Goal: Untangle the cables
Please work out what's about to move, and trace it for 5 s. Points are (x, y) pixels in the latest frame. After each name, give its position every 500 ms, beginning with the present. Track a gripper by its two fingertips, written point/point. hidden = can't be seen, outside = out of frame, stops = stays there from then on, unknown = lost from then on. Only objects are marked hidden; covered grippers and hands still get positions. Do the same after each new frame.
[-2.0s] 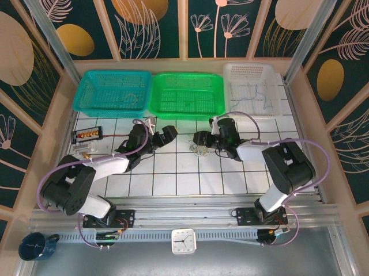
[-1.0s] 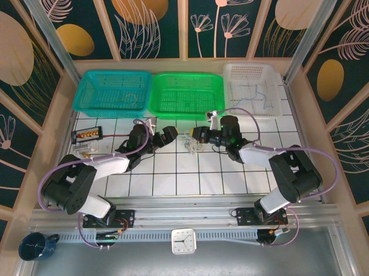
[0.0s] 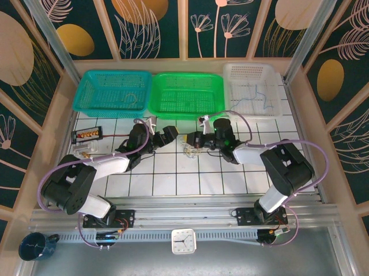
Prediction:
tangled cable bundle: (191, 150) (191, 146) (191, 143) (190, 141) (188, 144) (186, 146) stops
yellow cable: (192, 147) (192, 144) (192, 141) (192, 139) (190, 138) stops
white cable: (189, 147) (189, 143) (189, 140) (189, 138) (186, 141) (184, 145) stops
robot's left gripper: (165, 137)/(177, 130) (165, 136)/(177, 130) (165, 136)/(177, 130) (159, 130)/(172, 123) (157, 129)/(169, 122) (158, 130)/(170, 122) stops
robot's right gripper: (185, 138)/(185, 138) (199, 132)/(199, 132) (202, 128)/(202, 128) (189, 127)/(189, 127) (176, 136)/(183, 135) (195, 132)/(201, 132) (194, 135)/(199, 136) (192, 135)/(196, 135) (194, 134)/(194, 134) (194, 130)/(198, 131) (191, 131)/(197, 132)

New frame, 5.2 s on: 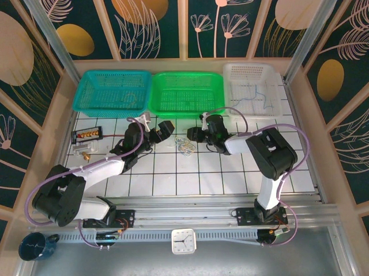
yellow cable: (189, 137) (189, 136) (188, 134) (185, 131) (183, 131) (181, 130) (181, 127) (182, 119) (174, 104) (141, 84) (126, 87)
robot's left gripper: (160, 131)/(172, 124) (160, 131)/(172, 124) (161, 131)/(173, 124) (170, 124)/(177, 118) (173, 121)/(178, 117) (174, 122)/(177, 118) (177, 118)/(177, 118) (180, 109)/(180, 109) (177, 90)/(177, 90) (142, 66)/(142, 66) (120, 64)/(120, 64)
robot's right gripper: (188, 132)/(195, 133) (191, 134)/(191, 134) (192, 128)/(192, 128) (187, 127)/(187, 127) (185, 127)/(185, 127) (183, 127)/(183, 127) (180, 128)/(184, 127) (178, 123)/(183, 122) (184, 134)/(185, 134) (183, 130)/(189, 129) (187, 131)/(195, 129)

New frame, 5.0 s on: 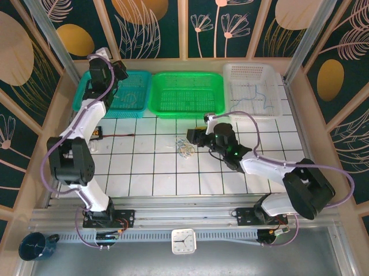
tangled cable bundle: (185, 148) (185, 148) (185, 148) (185, 148) (185, 148) (185, 148) (184, 145) (186, 141) (188, 140) (188, 136) (188, 136)
yellow cable: (126, 87) (128, 95) stops
white cable: (183, 147) (183, 147) (183, 147) (183, 147) (183, 147) (183, 147) (182, 145) (184, 141) (186, 139) (186, 136) (186, 136)
robot's left gripper: (119, 64)/(120, 64) (103, 71)/(117, 64) (111, 71)/(125, 62) (137, 107)/(147, 99) (148, 132)/(157, 123) (148, 130)/(157, 122) (149, 132)/(157, 123) (155, 132)/(162, 123) (165, 137)/(170, 131) (170, 137)/(173, 133) (172, 137)/(174, 134)
robot's right gripper: (188, 131)/(195, 129) (190, 136)/(198, 135) (191, 132)/(199, 131) (189, 114)/(199, 113) (183, 135)/(192, 134) (181, 142)/(187, 141) (184, 136)/(184, 136) (186, 136)/(186, 136) (190, 133)/(190, 133) stops

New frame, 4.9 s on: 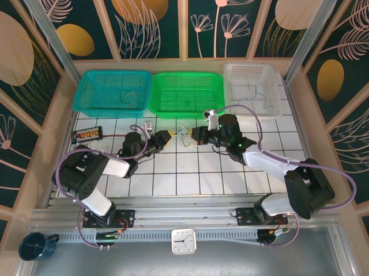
tangled cable bundle: (188, 136) (188, 136) (186, 135) (182, 135) (179, 136) (180, 133) (180, 136) (186, 154) stops
white cable: (186, 136) (186, 136) (184, 131) (181, 128) (180, 129) (181, 125) (182, 118) (183, 101) (205, 74) (194, 71) (189, 74)
robot's left gripper: (171, 137)/(173, 134) (174, 134)/(174, 133) (173, 119)/(173, 118) (173, 109)/(173, 108) (173, 109)/(173, 109) (174, 106)/(174, 106) (174, 96)/(174, 96) (172, 67)/(171, 67) (171, 33)/(171, 33) (176, 6)/(176, 6) (191, 14)/(191, 14)
robot's right gripper: (190, 131)/(190, 131) (190, 131)/(190, 131) (196, 141)/(196, 141) (193, 139)/(200, 140) (187, 131)/(195, 128) (177, 118)/(186, 116) (180, 125)/(182, 125) (185, 143)/(188, 143) (187, 148)/(191, 148) (186, 149)/(193, 149) (187, 141)/(196, 141)

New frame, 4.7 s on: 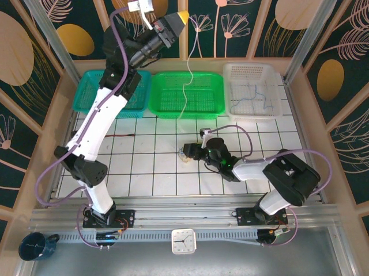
white cable: (190, 70) (189, 76) (188, 82) (194, 85) (194, 94) (191, 91) stops
robot's left gripper: (185, 12)/(185, 12) (190, 7)/(190, 7) (191, 30)/(191, 29) (192, 38)/(192, 38) (184, 56)/(195, 55) (178, 51)/(195, 50) (168, 43)/(188, 41) (131, 17)/(153, 13) (107, 59)/(131, 55) (122, 103)/(141, 99) (129, 107)/(146, 103)
robot's right gripper: (184, 145)/(192, 145) (191, 140)/(201, 139) (205, 131)/(215, 132) (208, 131)/(218, 132) (209, 131)/(219, 131) (210, 130)/(221, 131) (212, 120)/(222, 122) (205, 89)/(213, 92) (201, 75)/(208, 79) (200, 66)/(206, 70) (196, 75)/(203, 77)

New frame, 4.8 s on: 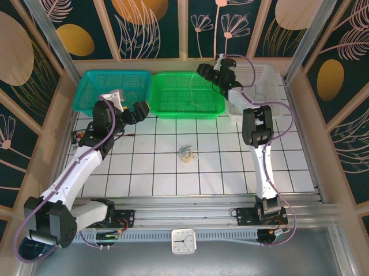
white cable: (192, 91) (192, 92) (192, 92) (192, 96) (192, 99) stops
green plastic basket: (187, 94) (187, 96) (187, 97) (187, 102) stops
robot's left gripper: (127, 108)/(145, 103) (131, 107)/(148, 103) (133, 108)/(149, 104) (133, 108)/(149, 103) (135, 108)/(150, 103) (135, 108)/(151, 103) (136, 108)/(151, 103) stops
robot's right gripper: (198, 68)/(204, 70) (190, 90)/(196, 92) (178, 102)/(184, 102) (178, 115)/(183, 115) (184, 97)/(190, 97) (197, 63)/(204, 66) (196, 70)/(204, 73) (192, 70)/(200, 72) (191, 75)/(199, 74) (190, 77)/(190, 77) (189, 72)/(189, 72)

